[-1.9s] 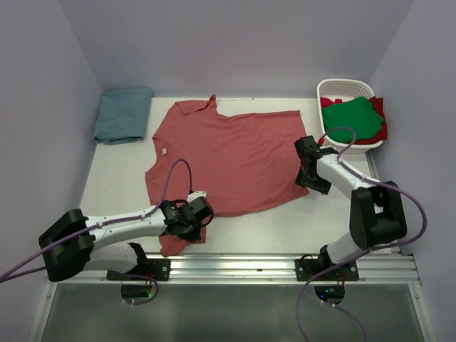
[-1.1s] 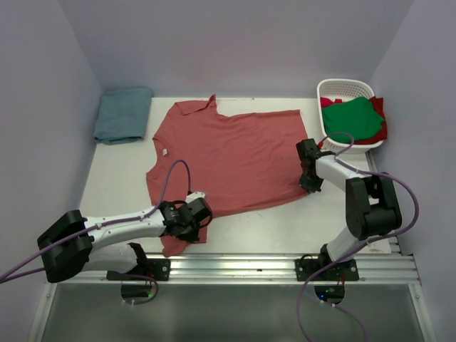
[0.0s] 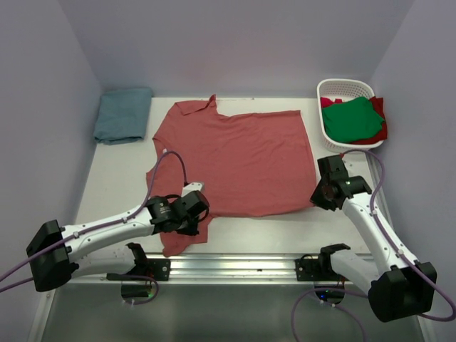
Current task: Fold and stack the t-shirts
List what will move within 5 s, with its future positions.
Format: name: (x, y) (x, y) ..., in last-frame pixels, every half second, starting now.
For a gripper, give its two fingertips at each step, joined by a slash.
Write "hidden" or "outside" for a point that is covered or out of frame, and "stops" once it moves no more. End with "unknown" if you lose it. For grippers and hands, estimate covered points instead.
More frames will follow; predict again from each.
salmon-red t-shirt: (227, 167) (227, 167) (227, 167) (227, 167) (227, 167) (229, 165) (229, 159) (229, 155) (229, 150) stops
robot's left gripper: (193, 230)/(197, 230) (166, 242)/(186, 246) (162, 250)/(178, 255) (164, 244)/(174, 248) (171, 246)/(171, 246) (172, 213)/(172, 213) (164, 187)/(164, 187) (159, 168)/(159, 168) (159, 156)/(159, 156) (155, 156)/(155, 156) (145, 173)/(145, 173)
robot's right gripper: (316, 203)/(316, 203) (312, 206)/(312, 206) (310, 204)/(310, 204) (311, 203)/(311, 203) (311, 202)/(311, 202) (315, 199)/(315, 199) (314, 185)/(314, 185) (312, 164)/(312, 164) (311, 157)/(311, 157) (315, 159)/(315, 159) (323, 166)/(323, 166)

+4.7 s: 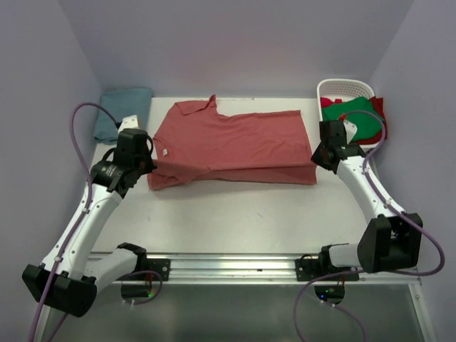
salmon-red t-shirt: (229, 145) (229, 150) (229, 154) (229, 161) stops
robot's left gripper: (147, 162)/(147, 162) (143, 182)/(143, 182) (139, 187)/(139, 187) (147, 192)/(147, 192) (153, 167)/(153, 167) (157, 165)/(157, 165) (157, 158)/(158, 158) (155, 162)/(178, 157) (181, 189)/(181, 189) (170, 194)/(170, 194) (168, 199)/(168, 199)
robot's right gripper: (320, 161)/(320, 161) (324, 171)/(324, 171) (326, 183)/(326, 183) (317, 181)/(317, 181) (310, 168)/(310, 168) (309, 165)/(309, 165) (309, 165)/(309, 165) (310, 159)/(316, 162) (298, 183)/(298, 183) (299, 185)/(299, 185) (304, 186)/(304, 186)

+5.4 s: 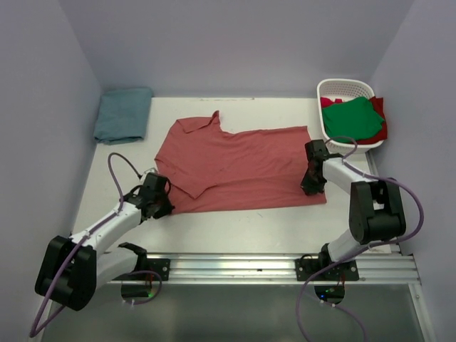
robot's left gripper: (170, 210)/(170, 210) (173, 200)/(182, 195) (176, 195)/(185, 191) (168, 192)/(178, 187) (166, 193)/(176, 189) (167, 196)/(177, 191) (170, 205)/(180, 201) (172, 208)/(181, 204) (172, 209)/(181, 206) stops
robot's right gripper: (308, 194)/(308, 194) (296, 185)/(305, 188) (229, 180)/(236, 178) (194, 194)/(200, 190) (199, 198)/(199, 198) (199, 195)/(199, 195) (202, 177)/(202, 177) (214, 175)/(214, 175) (212, 173)/(223, 170) (213, 163)/(223, 160) (195, 177)/(195, 177)

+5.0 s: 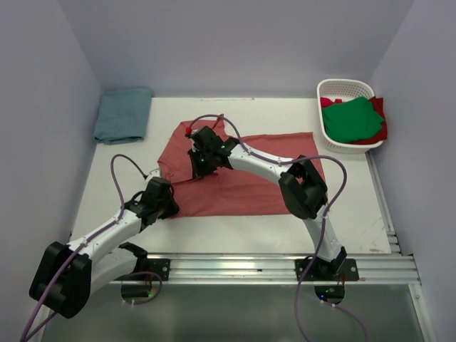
robot's left gripper: (175, 209)/(178, 207) (175, 208)/(178, 207) (175, 207)/(178, 206) (173, 206)/(175, 205) (176, 192)/(176, 192) (172, 185)/(172, 185) (177, 177)/(177, 177) (173, 168)/(173, 168) (177, 158)/(177, 158) (177, 164)/(177, 164) (183, 177)/(183, 177)
robot's right gripper: (195, 177)/(195, 177) (183, 187)/(183, 187) (188, 173)/(188, 173) (206, 159)/(206, 159) (206, 175)/(206, 175) (208, 197)/(208, 197) stops

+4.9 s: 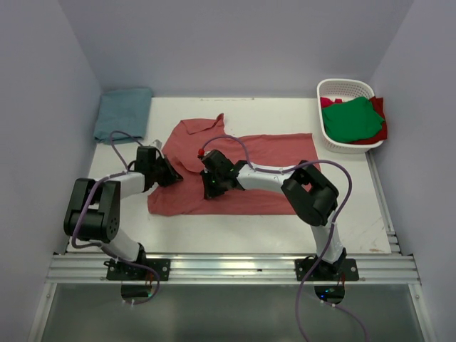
robot's left gripper: (182, 178)/(182, 178) (189, 169)/(189, 169) (193, 157)/(193, 157) (179, 124)/(186, 120) (184, 134)/(188, 131) (185, 129)/(189, 126) (191, 126)/(194, 124) (195, 125)/(195, 125) (190, 125)/(190, 125) (182, 132)/(182, 132) (179, 137)/(179, 137)
robot's right gripper: (206, 197)/(206, 197) (205, 197)/(205, 197) (205, 197)/(205, 197) (213, 172)/(230, 166) (248, 171)/(268, 166) (261, 182)/(280, 177) (262, 183)/(280, 179) (265, 183)/(276, 180) (291, 155)/(303, 157) (297, 118)/(310, 123) (300, 133)/(311, 136)

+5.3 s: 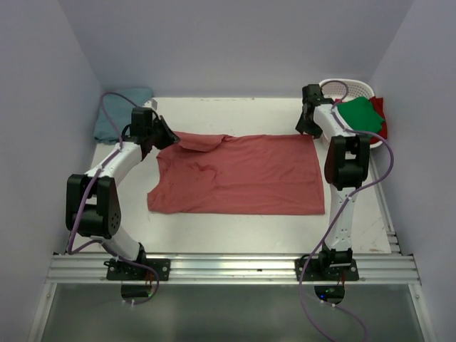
salmon-red t-shirt: (236, 174) (236, 174) (236, 175) (236, 177) (237, 180) (237, 184) (237, 185) (237, 185) (237, 185) (235, 187) (233, 190)
robot's left gripper: (179, 139)/(179, 139) (179, 141)/(179, 141) (178, 141)/(178, 141) (175, 136)/(175, 136) (171, 148)/(171, 148) (164, 163)/(164, 163) (165, 186)/(165, 186) (147, 176)/(167, 168) (174, 170)/(174, 170) (186, 177)/(186, 177) (197, 144)/(197, 144)
robot's right gripper: (304, 134)/(315, 137) (305, 132)/(315, 136) (311, 138)/(311, 138) (316, 135)/(316, 135) (317, 152)/(317, 152) (319, 158)/(319, 158) (317, 173)/(317, 173) (303, 164)/(315, 169) (296, 170)/(296, 170) (290, 179)/(290, 179) (267, 215)/(267, 215)

